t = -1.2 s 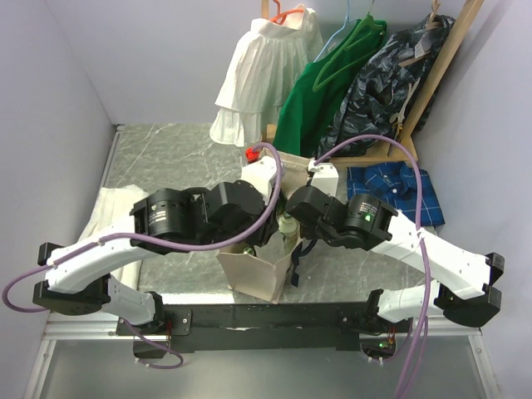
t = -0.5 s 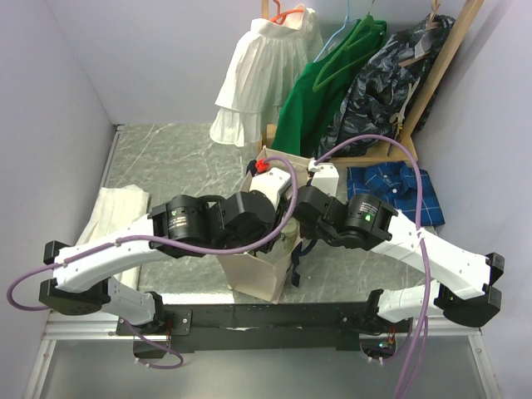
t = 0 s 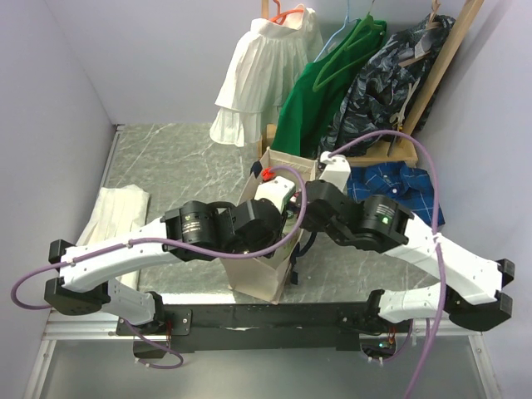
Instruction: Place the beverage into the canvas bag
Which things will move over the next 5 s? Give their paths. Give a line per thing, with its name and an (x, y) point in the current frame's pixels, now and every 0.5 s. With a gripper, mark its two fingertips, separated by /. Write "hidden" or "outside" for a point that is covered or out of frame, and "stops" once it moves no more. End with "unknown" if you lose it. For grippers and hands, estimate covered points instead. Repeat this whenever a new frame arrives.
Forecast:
robot's left gripper: (271, 235)/(280, 240) (272, 235)/(281, 240) (276, 242)/(284, 247) (275, 245)/(284, 250) (273, 246)/(282, 250) (272, 247)/(280, 251) (270, 249)/(279, 254) (268, 253)/(276, 258) (263, 252)/(276, 261) (259, 246)/(277, 258) (260, 241)/(279, 253)
robot's right gripper: (301, 211)/(308, 212) (303, 209)/(315, 210) (315, 205)/(328, 208) (316, 205)/(330, 208) (320, 203)/(334, 206) (323, 203)/(337, 207) (322, 202)/(335, 206) stops

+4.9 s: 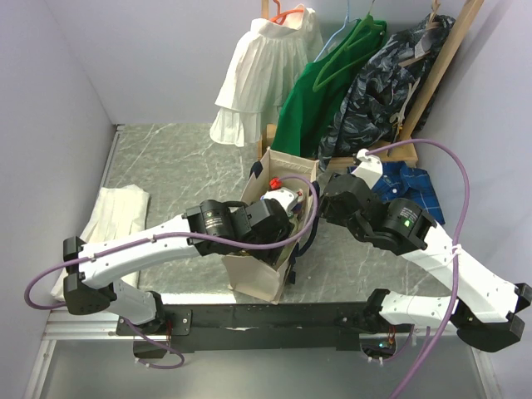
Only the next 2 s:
robot's left gripper: (259, 242)/(278, 254) (259, 234)/(279, 246) (232, 213)/(260, 225) (208, 200)/(241, 210) (202, 198)/(236, 208)

